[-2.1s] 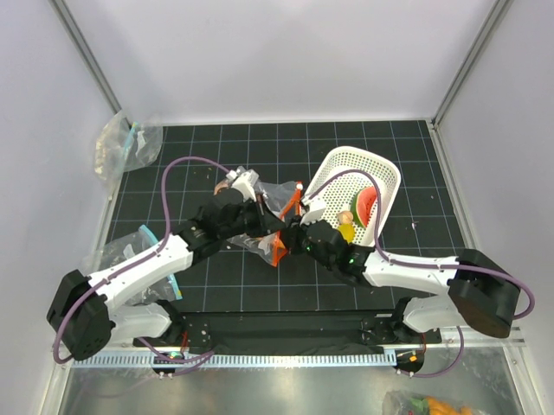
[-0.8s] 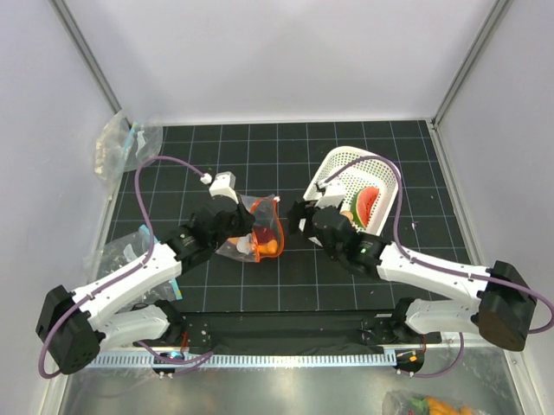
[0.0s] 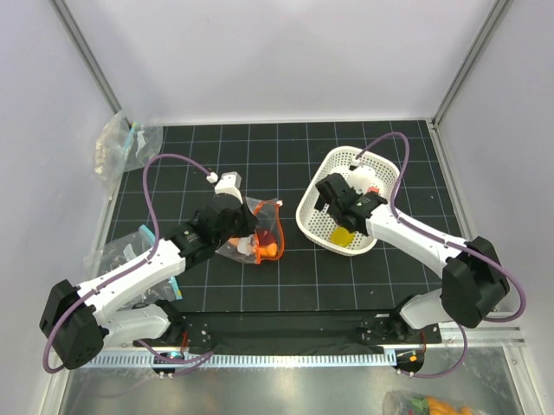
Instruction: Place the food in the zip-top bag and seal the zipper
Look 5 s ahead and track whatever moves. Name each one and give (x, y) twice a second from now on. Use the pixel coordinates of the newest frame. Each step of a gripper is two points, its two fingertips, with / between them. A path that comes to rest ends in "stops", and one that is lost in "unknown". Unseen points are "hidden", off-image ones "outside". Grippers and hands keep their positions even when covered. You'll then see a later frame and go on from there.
clear zip-top bag with orange zipper: (253, 232) (253, 232) (253, 232) (254, 233) (256, 234) (262, 233) (265, 233) (265, 231) (260, 229) stops
yellow toy fruit: (344, 234) (342, 236) (332, 230) (319, 200) (291, 219) (273, 236) (266, 237) (251, 239) (238, 239) stops
robot's left gripper: (256, 219)/(256, 219) (257, 219)/(257, 219) (257, 219)/(257, 219) (258, 220)/(258, 220) (262, 223)/(262, 223) (265, 219)/(265, 219) (271, 219)/(271, 219) (263, 216)/(263, 216) (256, 218)/(256, 218) stops
robot's right gripper: (326, 203)/(355, 214) (330, 225)/(359, 235) (332, 229)/(350, 236) (315, 194)/(334, 198) (287, 219)/(300, 214) (266, 242)/(278, 232) (263, 239)/(275, 228) (265, 234)/(281, 221) (291, 216)/(311, 210) (326, 197)/(356, 200) (342, 196)/(371, 204)

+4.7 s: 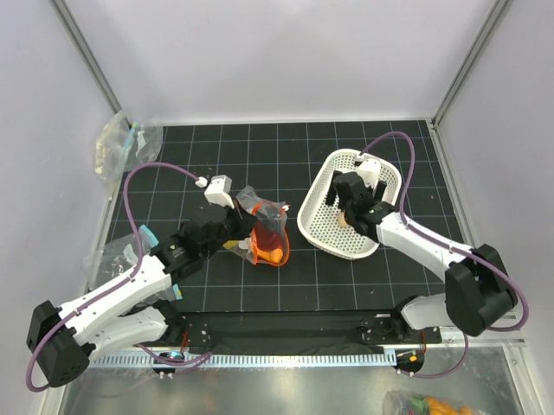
toy watermelon slice: hidden (364, 213) (362, 213) (340, 206) (305, 200) (273, 228) (267, 237) (267, 241) (260, 244) (255, 243) (255, 244)
robot's left gripper: (255, 217)/(255, 217) (256, 217)/(256, 217) (258, 218)/(258, 218) (260, 219)/(260, 219) (254, 216)/(255, 216) (235, 211)/(236, 210) (257, 216)/(258, 216) (262, 217)/(262, 217) (248, 217)/(249, 216) stops
robot's right gripper: (336, 194)/(366, 200) (353, 196)/(380, 207) (354, 205)/(370, 213) (353, 191)/(371, 199) (303, 208)/(317, 203) (270, 244)/(277, 230) (266, 248)/(276, 234) (267, 241)/(282, 224) (274, 230)/(289, 217) (322, 205)/(352, 206) (333, 211)/(360, 218)

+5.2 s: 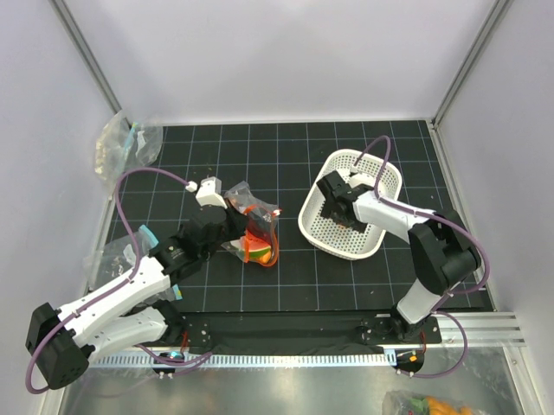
clear zip-top bag with orange zipper: (251, 225) (251, 225) (253, 226) (254, 227) (254, 227) (254, 227) (255, 227) (271, 236) (276, 237) (258, 232) (259, 229)
yellow toy fruit: hidden hidden hidden hidden hidden hidden hidden (255, 246) (255, 251) (238, 241) (236, 241)
toy watermelon slice: (255, 244) (256, 245) (257, 246) (258, 246) (258, 246) (259, 247) (260, 247) (275, 252) (285, 249) (261, 248) (263, 246)
small beige toy garlic bulb: hidden hidden (344, 220) (342, 220) hidden hidden (307, 215) (281, 231) hidden hidden hidden
robot's left gripper: (245, 217)/(247, 216) (248, 218)/(249, 217) (250, 219)/(251, 219) (252, 220)/(253, 219) (252, 220)/(253, 220) (253, 221)/(255, 221) (257, 221)/(257, 221) (270, 221)/(271, 221) (277, 223)/(277, 224) (257, 220)/(257, 220) (252, 217)/(253, 217)
robot's right gripper: (333, 216)/(358, 226) (349, 222)/(354, 226) (342, 204)/(367, 218) (334, 213)/(358, 225) (340, 214)/(360, 225) (340, 206)/(351, 210) (304, 218)/(314, 214) (271, 244)/(279, 235) (271, 238)/(292, 221) (283, 227)/(297, 219) (279, 231)/(286, 227)

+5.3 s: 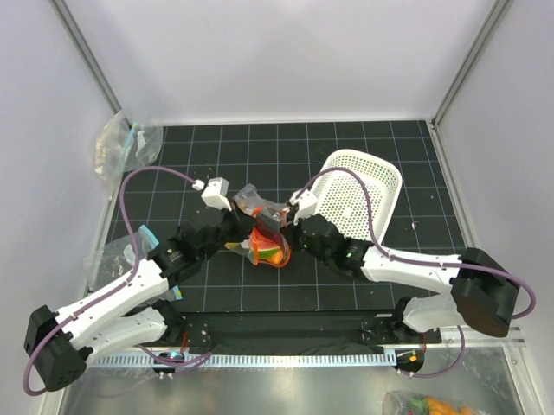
clear zip-top bag with orange zipper: (260, 227) (268, 226) (273, 226) (277, 226) (279, 227) (277, 227) (277, 227) (278, 228) (268, 237) (277, 250) (285, 262)
yellow toy fruit: (235, 240) (242, 241) (249, 241) (255, 242) (259, 242) (259, 240) hidden hidden (248, 248) (259, 262) (266, 275)
toy watermelon slice: (264, 245) (271, 244) (276, 244) (279, 246) (280, 248) (278, 248) (278, 249) (277, 250) (268, 253) (280, 263) (288, 275)
robot's left gripper: (254, 219)/(256, 219) (260, 220)/(281, 224) (276, 223)/(282, 225) (297, 236)/(301, 237) (295, 239)/(298, 240) (296, 239)/(298, 240) (297, 239)/(299, 239) (298, 236)/(300, 236) (252, 208)/(277, 215) (243, 214)/(266, 224) (248, 211)/(269, 227)
robot's right gripper: (283, 228)/(283, 228) (296, 217)/(297, 217) (297, 217)/(298, 217) (312, 211)/(312, 211) (311, 211)/(318, 211) (308, 212)/(325, 213) (310, 211)/(327, 211) (303, 217)/(311, 217) (284, 223)/(284, 223) (287, 239)/(288, 239) (293, 248)/(293, 247)

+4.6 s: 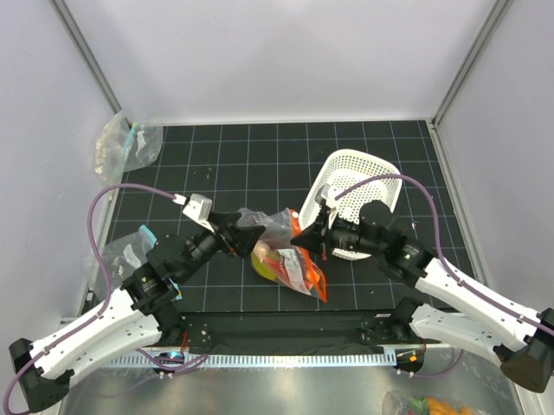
clear zip-top bag with orange zipper: (282, 253) (287, 266) (287, 276) (287, 272) (282, 271) (288, 267) (288, 267) (286, 268) (280, 266) (275, 261) (257, 252)
yellow toy fruit: (264, 266) (267, 279) (266, 294) (268, 291) (270, 291) (279, 288) (279, 287) (276, 286) (271, 286) (267, 283) (262, 276)
toy watermelon slice: (285, 266) (289, 279) (287, 291) (289, 288) (288, 285) (297, 279) (297, 278) (295, 277) (289, 274) (284, 271) (270, 266)
small beige toy garlic bulb: (261, 251) (263, 265) (260, 282) (261, 280) (261, 282) (270, 281) (271, 282) (269, 282) (266, 283) (262, 280) (247, 271)
robot's left gripper: (242, 213)/(264, 225) (255, 213)/(274, 231) (272, 223)/(285, 244) (282, 236)/(283, 238) (279, 234)/(280, 237) (277, 227)/(286, 245) (286, 239)/(286, 240) (287, 240)/(287, 241) (288, 241)/(288, 241) (275, 235)/(275, 235) (232, 218)/(233, 218)
robot's right gripper: (291, 240)/(292, 239) (292, 253)/(292, 253) (291, 264)/(291, 264) (291, 261)/(291, 257) (290, 251)/(291, 251) (296, 245)/(296, 244) (294, 248)/(295, 242) (292, 249)/(300, 229) (296, 237)/(297, 235) (289, 238)/(290, 235) (288, 237)/(289, 235)

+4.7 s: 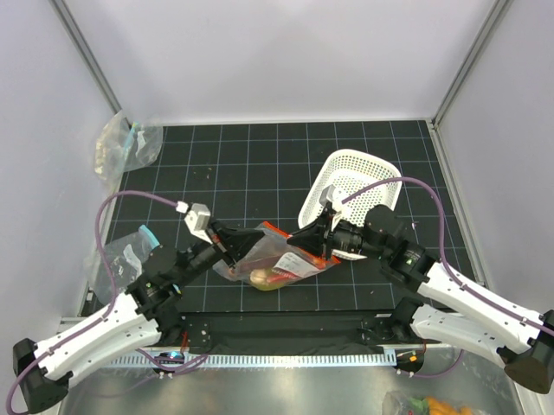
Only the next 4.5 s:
clear zip-top bag with orange zipper: (274, 258) (242, 247) (236, 248) (231, 248) (230, 249) (232, 248) (240, 248) (255, 245) (233, 235) (229, 237)
yellow toy fruit: (267, 280) (257, 272) (253, 272) (247, 267) (250, 259) (251, 259) (254, 260) (260, 262) (248, 254) (242, 250)
toy watermelon slice: (284, 271) (257, 262) (253, 260) (245, 248) (239, 235) (240, 235) (241, 235) hidden (248, 227) (243, 224)
small beige toy garlic bulb: (259, 277) (237, 266) (232, 268) (230, 263) (239, 254) (240, 254) (245, 258) (253, 264) (232, 249) (222, 250)
robot's left gripper: (262, 229)/(262, 229) (200, 216)/(200, 216) (195, 220)/(196, 220) (193, 217)/(194, 216) (198, 217)/(223, 202) (201, 216)/(227, 204) (217, 214)/(243, 205) (273, 216)/(300, 227) (202, 207)/(233, 200) (200, 212)/(230, 206)
robot's right gripper: (289, 237)/(290, 235) (289, 237)/(290, 235) (292, 235)/(293, 233) (290, 240)/(295, 231) (292, 236)/(304, 222) (298, 222)/(321, 207) (314, 205)/(342, 198) (319, 204)/(348, 197) (321, 203)/(350, 197) (329, 201)/(358, 197)

